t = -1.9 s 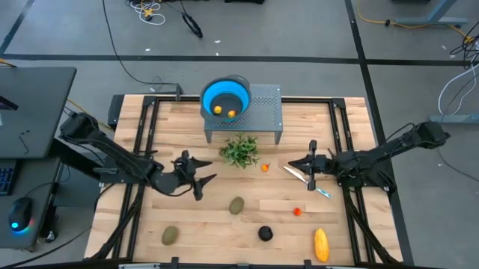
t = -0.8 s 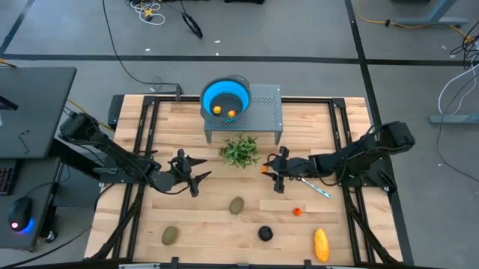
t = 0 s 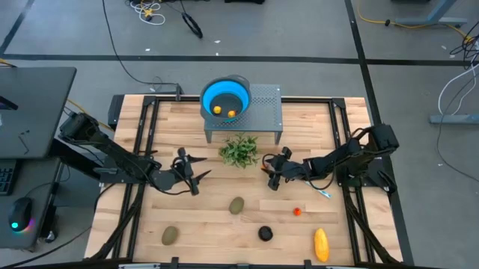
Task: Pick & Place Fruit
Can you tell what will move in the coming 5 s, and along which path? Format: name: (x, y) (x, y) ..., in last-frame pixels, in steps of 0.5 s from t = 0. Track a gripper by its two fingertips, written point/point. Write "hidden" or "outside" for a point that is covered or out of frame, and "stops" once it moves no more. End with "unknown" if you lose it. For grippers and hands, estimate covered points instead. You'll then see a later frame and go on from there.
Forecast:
small orange-red fruit: (265, 167) (266, 167) (266, 164) (262, 153) (258, 143) (251, 128) (239, 108) (235, 107) (231, 103) stops
robot's right gripper: (262, 169)/(265, 161) (263, 170)/(266, 163) (264, 167)/(267, 162) (261, 169)/(264, 163) (264, 161)/(267, 155) (247, 122)/(251, 116) (234, 107)/(238, 101) (232, 107)/(238, 99) (231, 115)/(238, 103) (240, 172)/(241, 158) (247, 195)/(247, 182)

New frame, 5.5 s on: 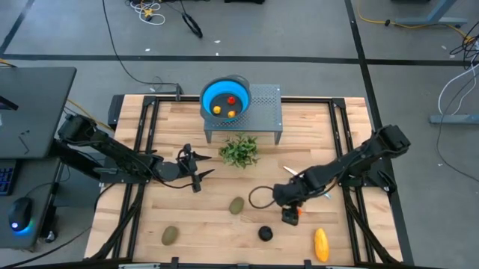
small red fruit: (297, 211) hidden hidden hidden hidden hidden (243, 158) (237, 136) (229, 104) (223, 110) (221, 116)
robot's right gripper: (285, 216)/(287, 205) (296, 217)/(299, 205) (297, 218)/(299, 205) (296, 217)/(299, 205) (297, 215)/(299, 207) (292, 215)/(293, 208) (257, 178)/(259, 171) (225, 138)/(228, 130) (226, 106)/(230, 99) (225, 105)/(230, 96) (226, 123)/(231, 111)

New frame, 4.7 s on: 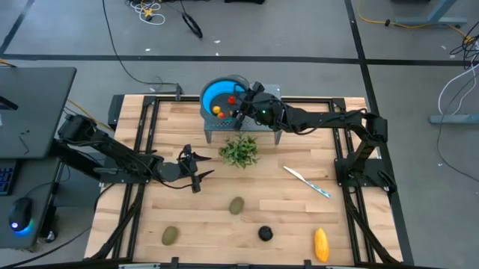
robot's right gripper: (226, 104)/(233, 93) (234, 149)/(237, 137) (261, 189)/(263, 176) (257, 202)/(258, 188) (245, 204)/(245, 190) (237, 208)/(235, 192) (233, 215)/(230, 200) (236, 214)/(234, 199) (237, 213)/(234, 199) (235, 209)/(234, 196) (237, 208)/(236, 196)

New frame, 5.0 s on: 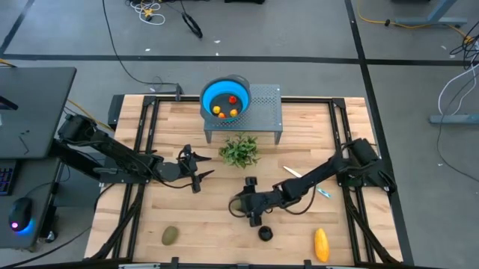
kiwi: (237, 204) (245, 165) (242, 123) (237, 98) (227, 99) (216, 103) stops
robot's right gripper: (237, 208)/(236, 196) (245, 171)/(249, 159) (235, 119)/(243, 109) (230, 100)/(238, 90) (230, 100)/(239, 87) (226, 109)/(235, 95) (229, 155)/(234, 139) (246, 193)/(247, 177) (258, 214)/(257, 198) (262, 223)/(261, 206) (263, 226)/(262, 209)

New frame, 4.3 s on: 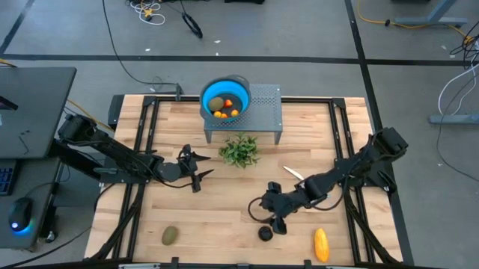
dark round fruit: (265, 233) (265, 233) (265, 233) (265, 233) (265, 233) (265, 233) (265, 233) (265, 234) (266, 234) (259, 210) (253, 185)
robot's left gripper: (211, 158)/(214, 169) (211, 162)/(214, 173) (212, 172)/(215, 182) (218, 182)/(222, 192) (234, 194)/(237, 206) stops
robot's right gripper: (261, 221)/(260, 205) (262, 225)/(262, 208) (266, 231)/(264, 213) (265, 237)/(262, 218) (270, 246)/(265, 228) (269, 244)/(265, 226) (266, 246)/(262, 228) (266, 243)/(263, 226) (266, 242)/(263, 227) (262, 239)/(260, 223) (249, 192)/(253, 177)

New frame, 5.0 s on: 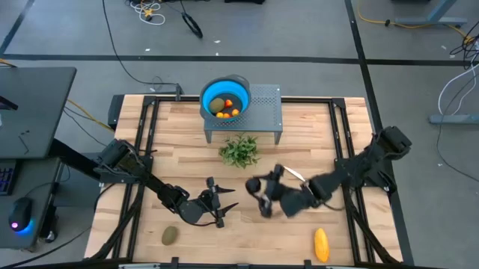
small orange-red fruit: (228, 103) (228, 103) (228, 103) (226, 101) (223, 97) stops
dark round fruit: (253, 185) (246, 152) (239, 119) (234, 99) (232, 100) stops
robot's left gripper: (235, 190)/(238, 202) (235, 190)/(238, 202) (237, 190)/(239, 202) (237, 190)/(239, 202) (237, 190)/(239, 202) (236, 190)/(239, 202) (237, 189)/(239, 201) (237, 189)/(239, 201) (239, 202)/(240, 215) (203, 220)/(207, 231) (172, 235)/(182, 242)
robot's right gripper: (249, 192)/(253, 177) (230, 140)/(237, 127) (227, 109)/(236, 97) (227, 104)/(236, 91) (226, 108)/(236, 92) (240, 154)/(245, 136) (272, 193)/(274, 175) (281, 210)/(284, 191) (271, 215)/(270, 196) (264, 201)/(263, 183) (262, 194)/(260, 176)

